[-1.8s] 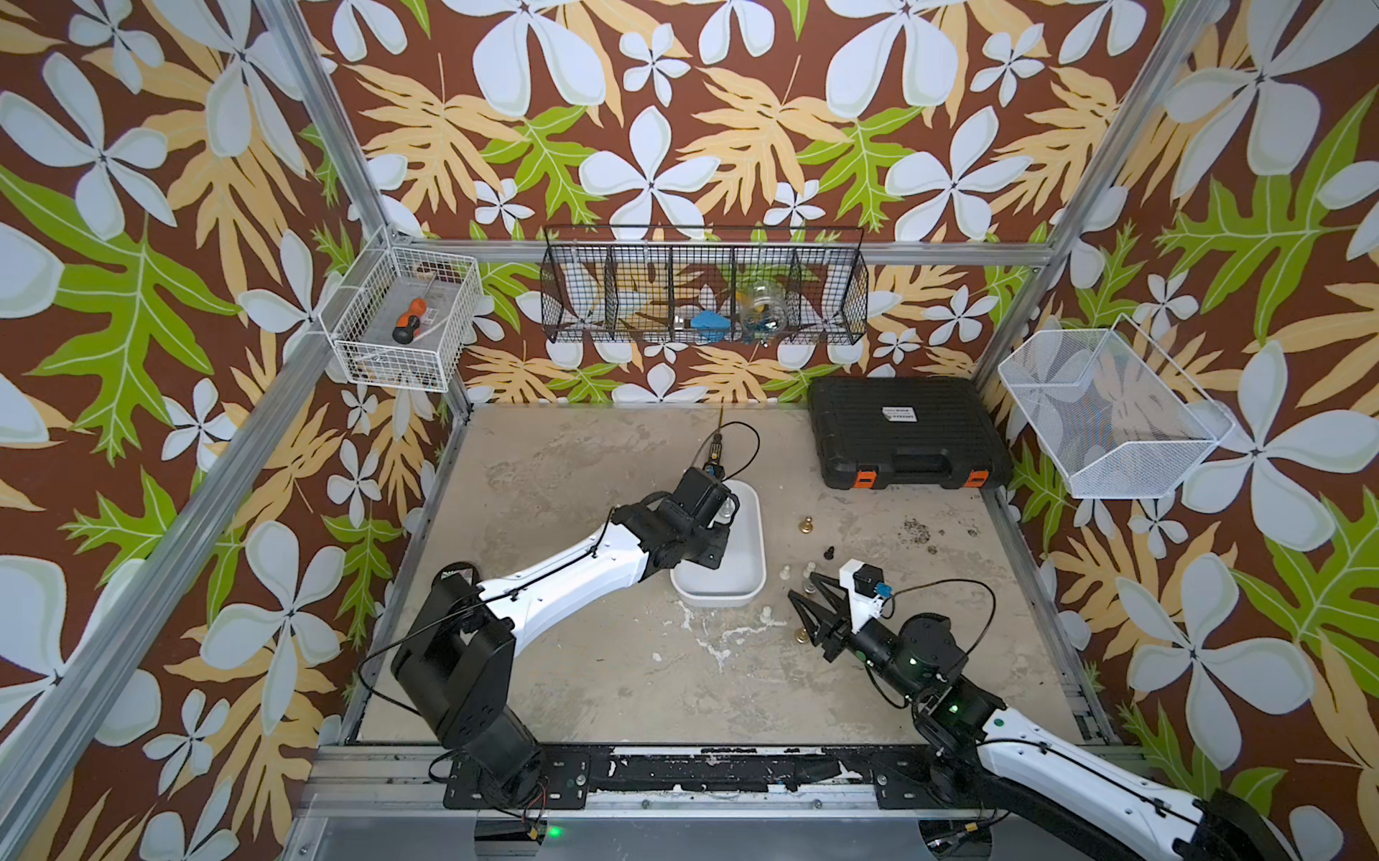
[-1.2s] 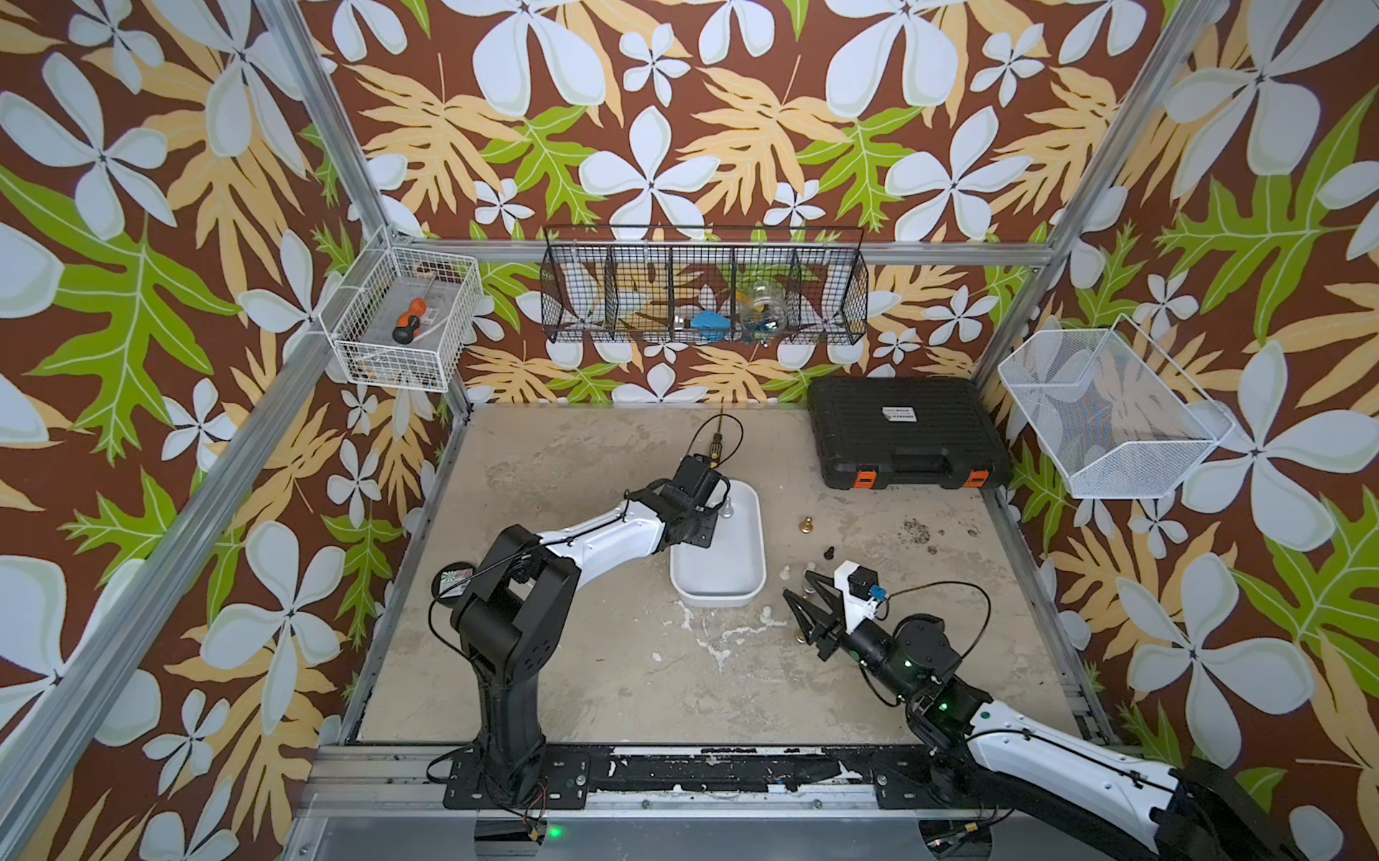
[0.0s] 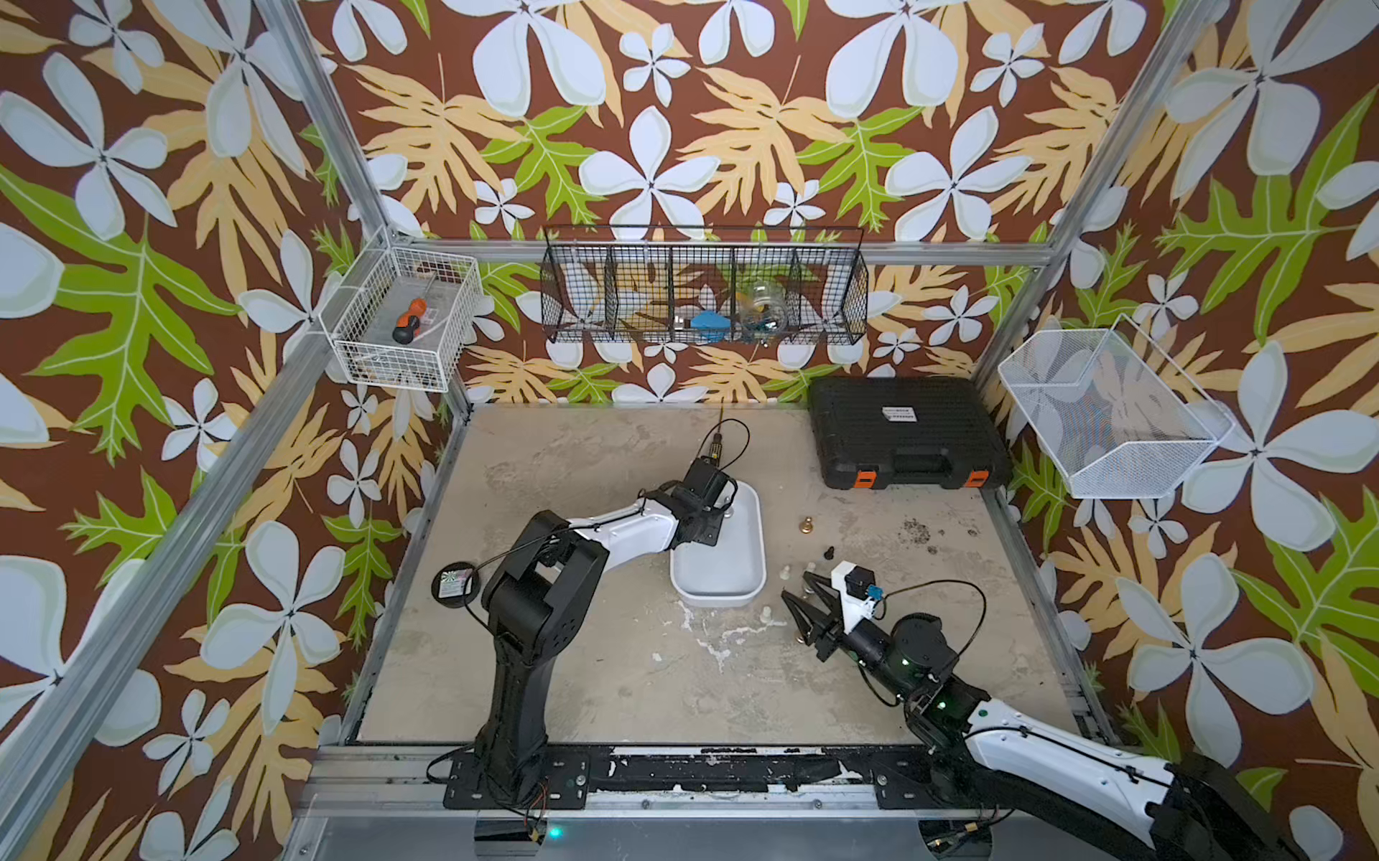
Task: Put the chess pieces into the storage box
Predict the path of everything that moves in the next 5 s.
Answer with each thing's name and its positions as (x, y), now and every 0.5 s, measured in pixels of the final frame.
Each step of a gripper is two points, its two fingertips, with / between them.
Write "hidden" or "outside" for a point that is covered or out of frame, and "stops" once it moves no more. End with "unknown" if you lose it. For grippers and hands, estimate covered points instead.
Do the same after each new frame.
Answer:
robot's left gripper: (696, 520)/(701, 522) (691, 520)/(703, 523) (695, 499)/(710, 503) (776, 557)/(789, 566) (773, 602)/(784, 609) (767, 605)/(779, 612) (764, 609)/(775, 617) (764, 607)/(774, 613) (763, 609)/(769, 613) (768, 602)/(774, 606) (768, 554)/(775, 556)
robot's right gripper: (783, 594)/(803, 576) (783, 593)/(803, 575) (788, 588)/(811, 570) (825, 590)/(853, 581) (815, 598)/(843, 587) stops

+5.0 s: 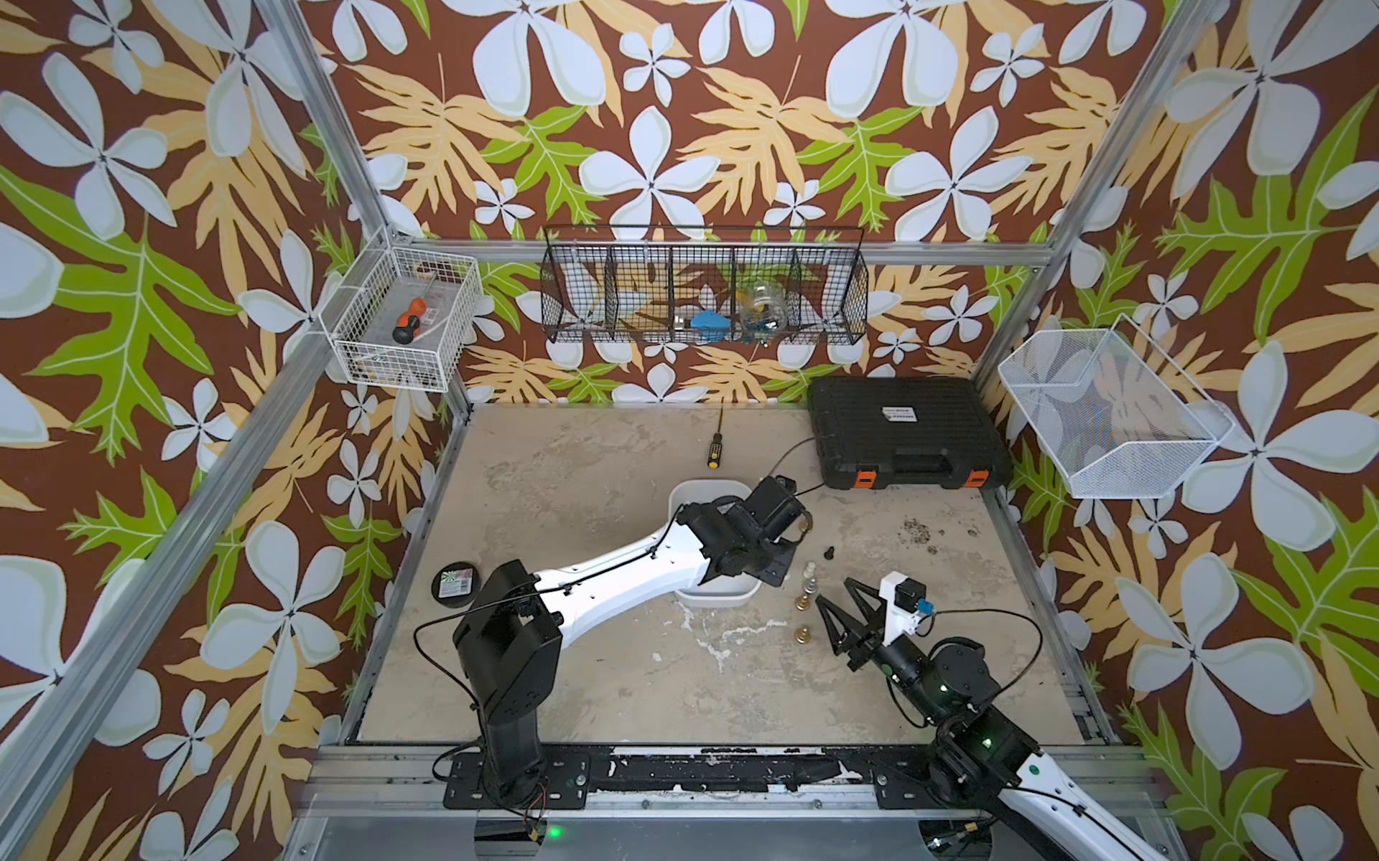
robot's left gripper: (768, 554)/(775, 556) (714, 512)/(720, 514) (714, 509)/(719, 511) (711, 518)/(716, 520) (711, 520)/(716, 522) (710, 521)/(716, 523) (708, 511)/(722, 515) (710, 512)/(717, 514) (706, 522)/(716, 525) (705, 522)/(719, 527) (707, 504)/(725, 509)
robot's right gripper: (816, 599)/(843, 582) (774, 578)/(803, 559) stops

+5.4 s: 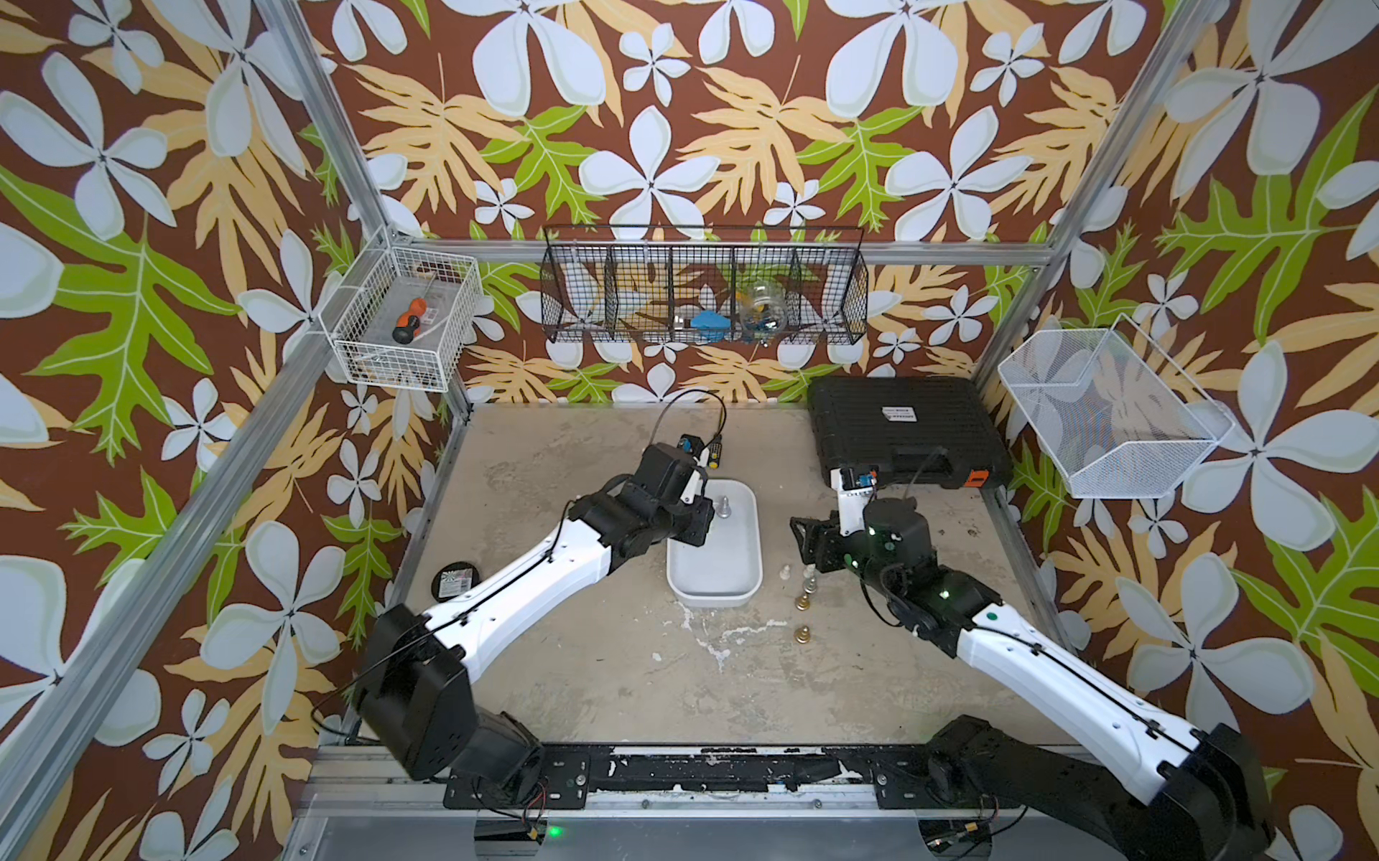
robot's left gripper: (691, 509)/(712, 515) (682, 566)/(701, 576) (689, 565)/(706, 576) (688, 566)/(706, 577) (688, 566)/(706, 577) (687, 565)/(706, 576) (677, 551)/(696, 560) stops
robot's right gripper: (792, 522)/(829, 516) (798, 559)/(819, 555) (801, 567)/(820, 563) (800, 566)/(815, 563) (803, 566)/(814, 564) (803, 555)/(810, 554) (778, 521)/(784, 519) (725, 518)/(731, 516) stops

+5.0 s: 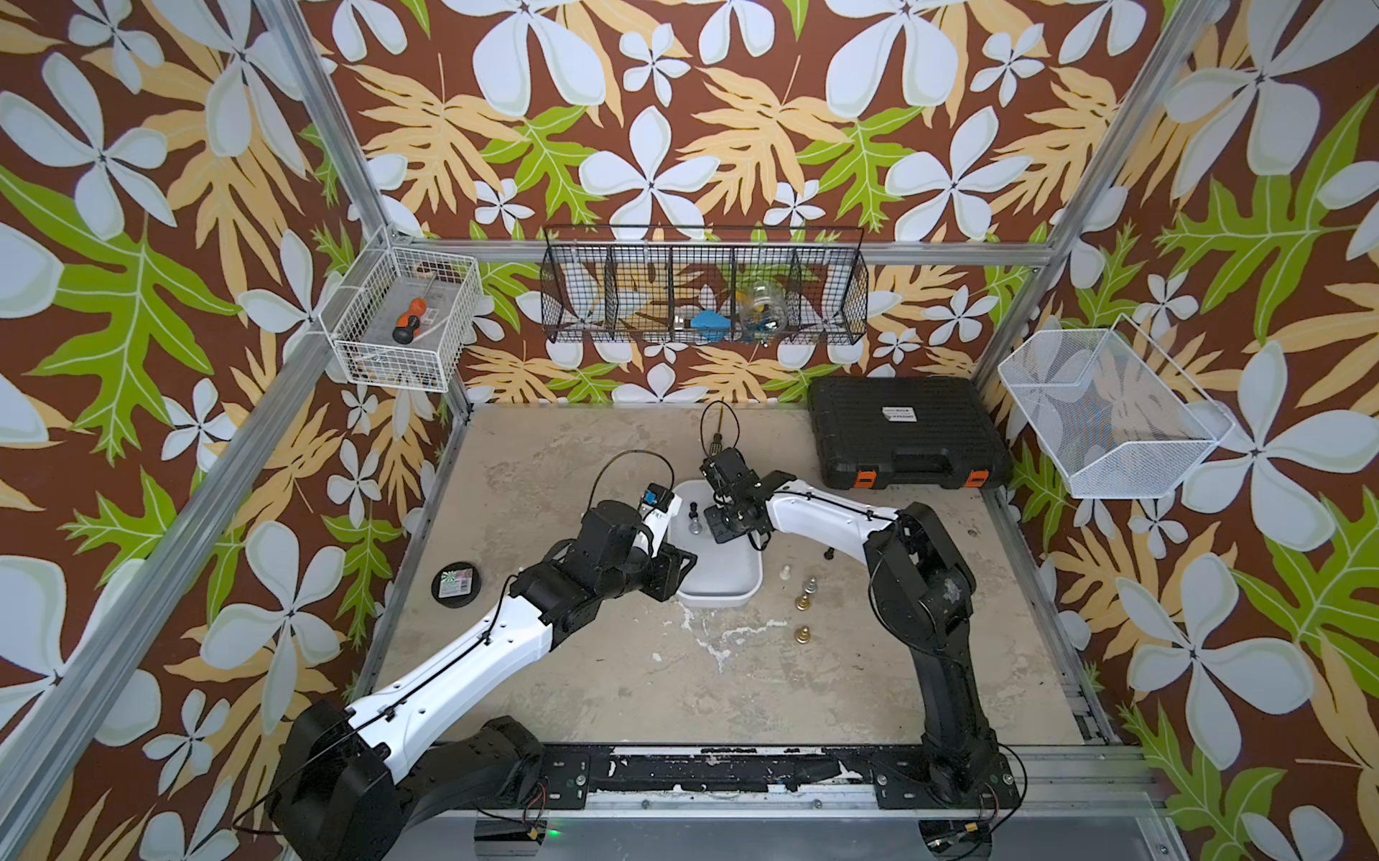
robot's left gripper: (674, 550)/(694, 559) (674, 550)/(695, 559) (674, 550)/(695, 559) (674, 550)/(695, 559) (680, 542)/(706, 556) (725, 557)/(748, 576) stops
robot's right gripper: (723, 523)/(729, 521) (723, 521)/(729, 519) (721, 522)/(731, 518) (719, 512)/(733, 507) (801, 504)/(819, 502) (829, 536)/(846, 535) (825, 539)/(840, 538) (823, 543)/(835, 542) (826, 543)/(832, 543) (827, 543)/(828, 542) (827, 547)/(840, 547)

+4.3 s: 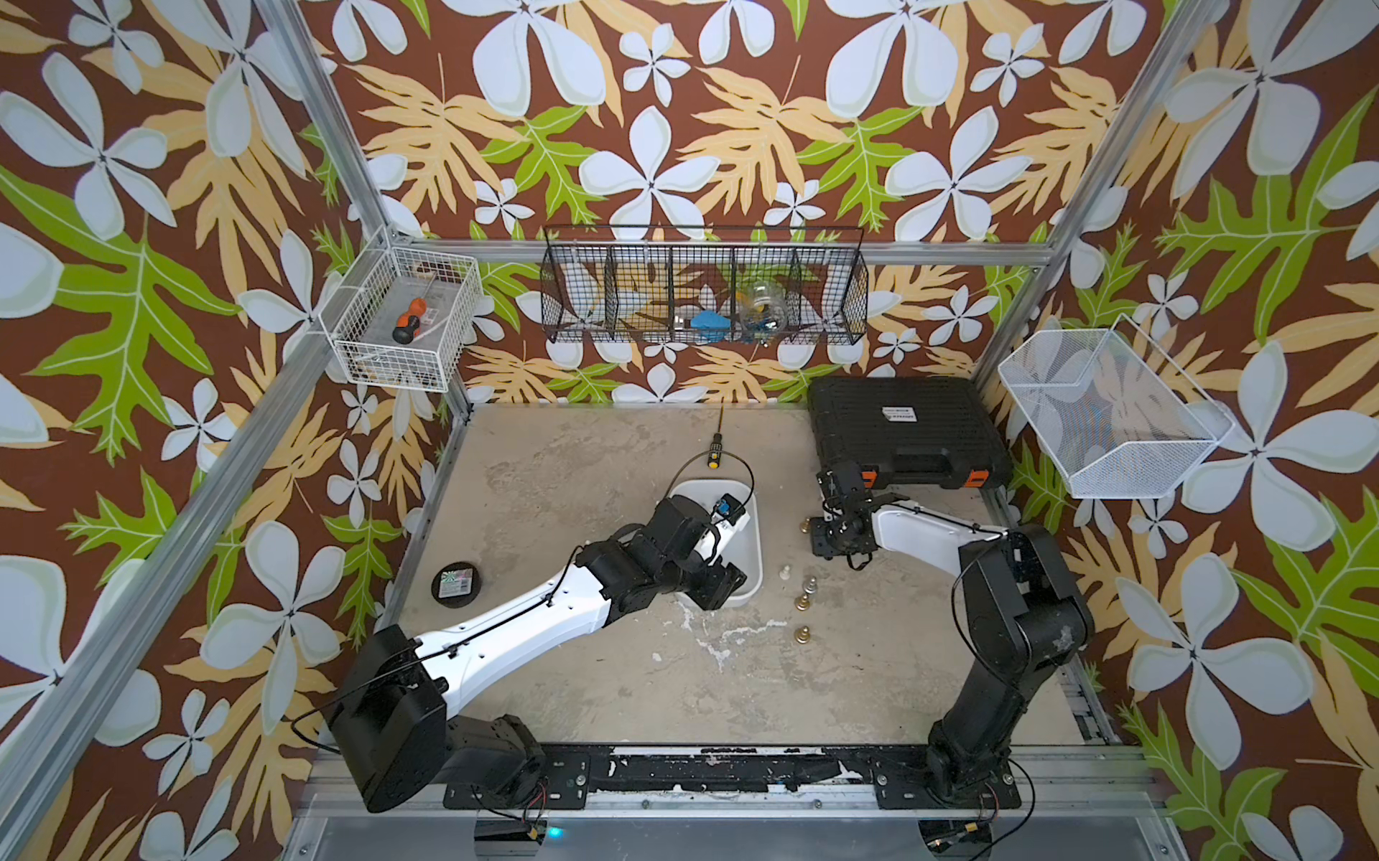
robot's left gripper: (720, 560)/(744, 580) (717, 560)/(742, 580) (719, 562)/(742, 582) (719, 567)/(742, 588) (717, 570)/(740, 591) (715, 573)/(738, 594) (715, 575)/(737, 595) (711, 566)/(734, 586) (691, 562)/(707, 569) (703, 595)/(716, 602) (711, 606)/(721, 611)
robot's right gripper: (826, 542)/(831, 542) (823, 541)/(831, 540) (847, 570)/(864, 572) (878, 570)/(899, 575) (863, 576)/(881, 580) (856, 568)/(872, 571) (857, 562)/(862, 563) (846, 553)/(851, 553) (741, 590)/(744, 587) (720, 619)/(722, 615) (721, 619)/(723, 615)

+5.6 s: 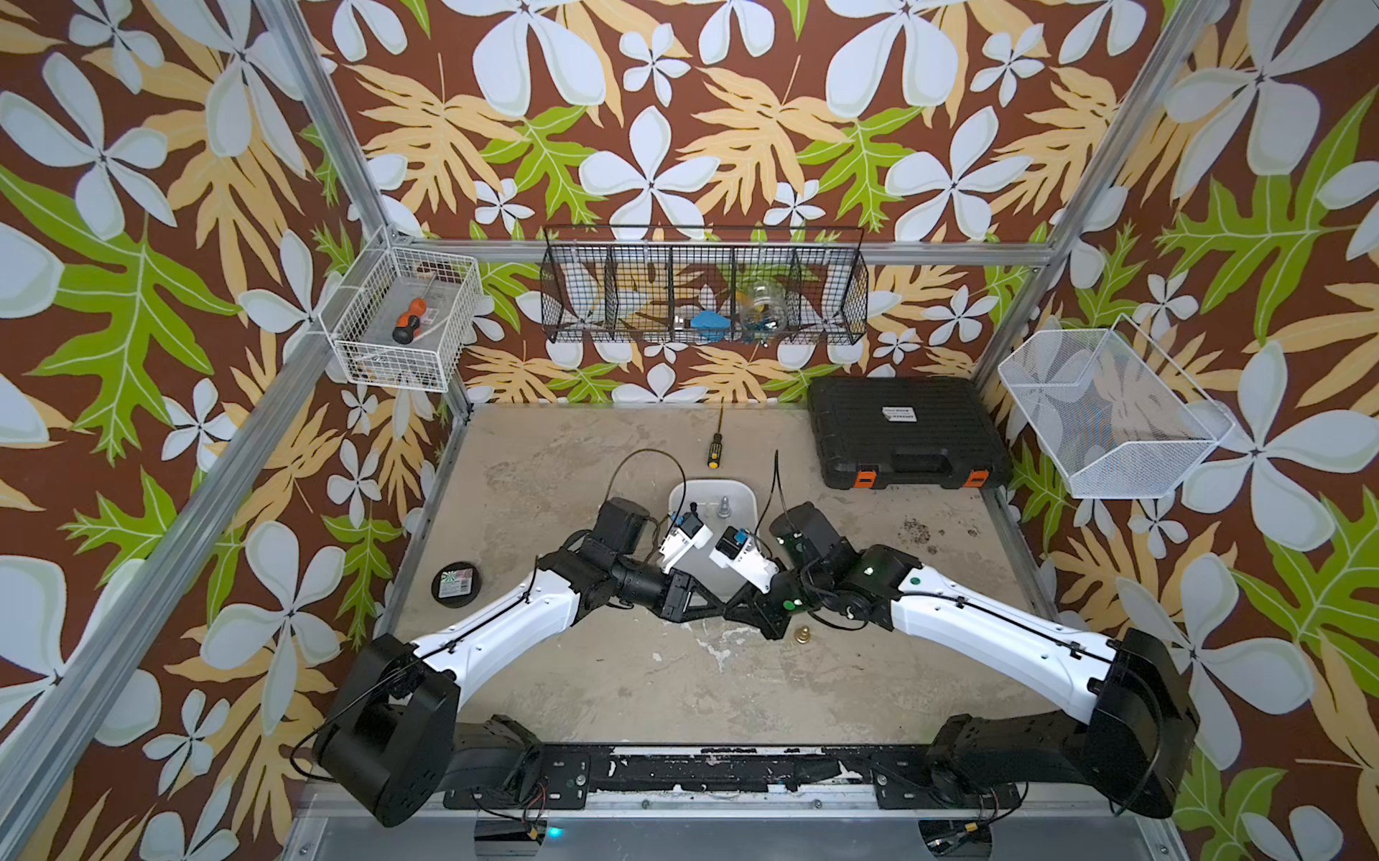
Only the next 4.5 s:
robot's left gripper: (718, 607)/(726, 611) (721, 612)/(725, 614) (725, 610)/(728, 611) (670, 564)/(674, 564) (612, 553)/(620, 551) (612, 558)/(619, 556) (613, 561)/(620, 559) (615, 563)/(623, 561) (663, 565)/(686, 573) (726, 656)/(750, 666)
robot's right gripper: (724, 614)/(726, 610) (727, 612)/(729, 608) (720, 598)/(723, 593) (757, 640)/(761, 635) (754, 687)/(757, 681) (757, 696)/(759, 690) (750, 698)/(755, 686) (722, 674)/(731, 655) (778, 616)/(796, 607) (811, 617)/(835, 607)

